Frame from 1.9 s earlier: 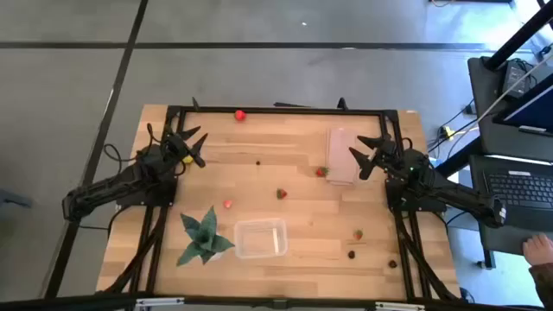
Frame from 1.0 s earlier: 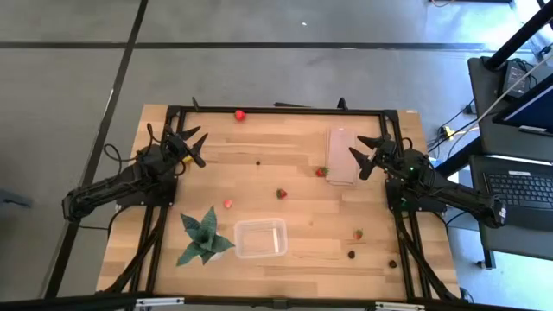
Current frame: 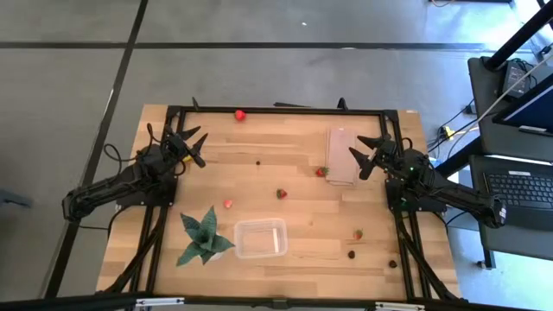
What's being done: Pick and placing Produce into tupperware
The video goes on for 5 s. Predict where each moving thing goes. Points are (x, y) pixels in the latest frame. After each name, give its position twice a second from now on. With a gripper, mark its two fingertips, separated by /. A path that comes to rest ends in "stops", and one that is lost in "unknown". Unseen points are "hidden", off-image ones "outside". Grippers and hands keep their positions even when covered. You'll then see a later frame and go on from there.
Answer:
large red strawberry: (322, 172) (322, 172) (322, 172) (322, 172) (322, 172) (322, 172) (322, 172) (322, 172) hidden (280, 158) (271, 188)
robot's right gripper: (349, 148)/(357, 137) (349, 148)/(357, 137) (351, 145)/(358, 135) (342, 147)/(348, 133) (315, 168)/(317, 153) (318, 179)/(319, 164) (318, 179)/(319, 165) (319, 177)/(319, 170) (300, 164)/(301, 156) (276, 160)/(274, 150) (265, 200)/(264, 190)

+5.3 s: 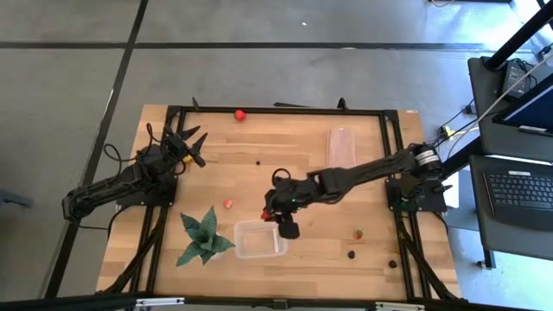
large red strawberry: (267, 214) (275, 226) (277, 230) (272, 232) (267, 233) stops
robot's right gripper: (265, 221)/(264, 212) (276, 230)/(274, 221) (276, 237)/(274, 228) (276, 238)/(273, 225) (272, 200)/(276, 185) (279, 201)/(279, 186) (279, 203)/(282, 189) (278, 201)/(279, 188) stops

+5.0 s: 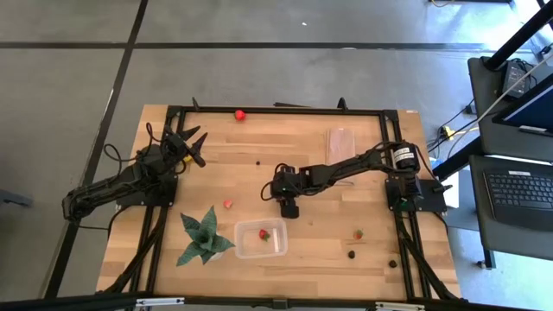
robot's right gripper: (276, 201)/(276, 191) (274, 198)/(274, 191) (257, 203)/(257, 194) (267, 226)/(267, 217) (276, 240)/(276, 231) (276, 242)/(275, 233) (274, 245)/(274, 232) (286, 241)/(287, 226) (327, 248)/(333, 234) (343, 254)/(353, 242) (342, 263)/(354, 257)

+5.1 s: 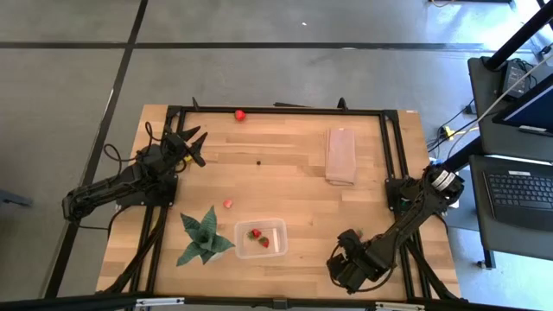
robot's right gripper: (342, 262)/(355, 256) (345, 260)/(357, 254) (345, 258)/(358, 253) (348, 257)/(354, 254) (334, 258)/(339, 255) (279, 234)/(281, 228) (273, 238)/(273, 232) (273, 238)/(274, 231) (276, 238)/(278, 227) (328, 233)/(329, 219) (361, 238)/(363, 225)

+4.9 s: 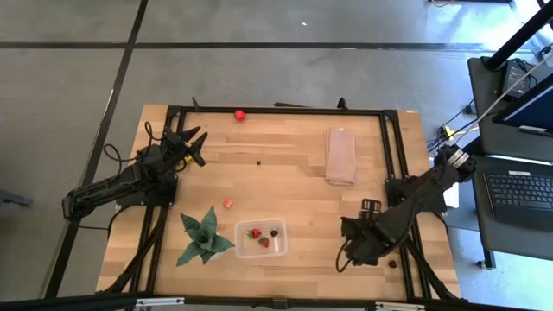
robot's right gripper: (361, 238)/(362, 225) (359, 239)/(361, 227) (355, 243)/(357, 231) (350, 248)/(352, 233) (355, 260)/(354, 242) (360, 245)/(356, 231) (360, 243)/(356, 230) (358, 243)/(354, 230) (359, 241)/(356, 231) (358, 241)/(358, 236) (303, 228)/(304, 222)

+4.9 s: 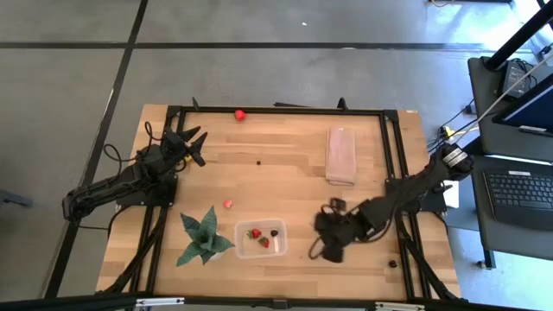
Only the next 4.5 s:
small strawberry: hidden (270, 222) (257, 232) hidden hidden (275, 246) stops
robot's right gripper: (320, 235)/(321, 229) (265, 226)/(265, 220) (268, 236)/(269, 230) (269, 239)/(270, 233) (269, 243)/(271, 232) (298, 223)/(302, 206) (357, 258)/(361, 241) (388, 274)/(393, 258) (396, 271)/(399, 256) (396, 268)/(398, 253)

